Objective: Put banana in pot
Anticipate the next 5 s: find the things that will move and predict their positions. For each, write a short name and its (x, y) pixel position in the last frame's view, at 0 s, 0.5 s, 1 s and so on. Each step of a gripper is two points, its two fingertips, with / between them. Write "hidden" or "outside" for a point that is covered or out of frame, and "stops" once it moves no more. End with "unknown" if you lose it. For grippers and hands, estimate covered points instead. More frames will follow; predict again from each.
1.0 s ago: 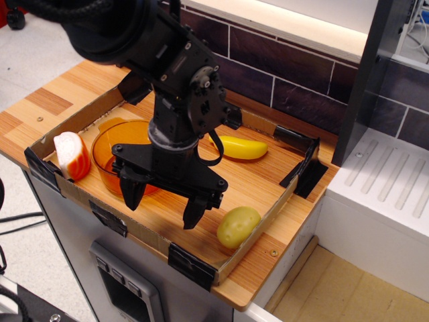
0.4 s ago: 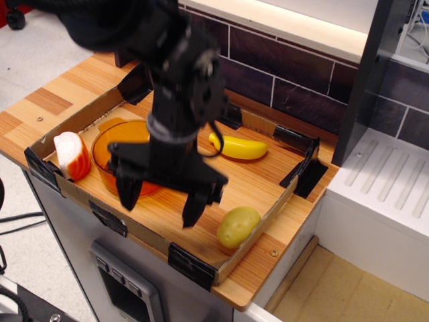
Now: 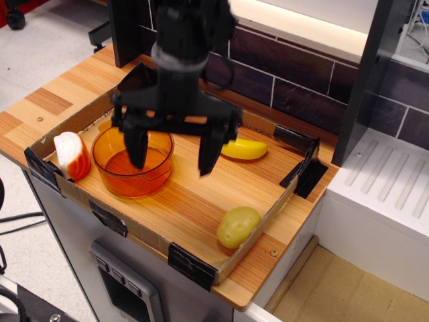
yellow toy banana: (240, 148) (240, 148) (240, 148) (240, 148) (240, 148) (242, 145) (248, 125) (197, 126) (149, 133) (139, 149) (129, 166)
black robot gripper: (139, 168)/(204, 174) (194, 157)/(245, 139) (217, 152)/(247, 117) (224, 163)/(249, 127) (231, 170)/(253, 136) (233, 161)/(246, 140) (238, 141)/(250, 120) (183, 144)/(198, 121) (137, 150)/(155, 128) (136, 151)/(165, 124) (135, 152)/(176, 121)

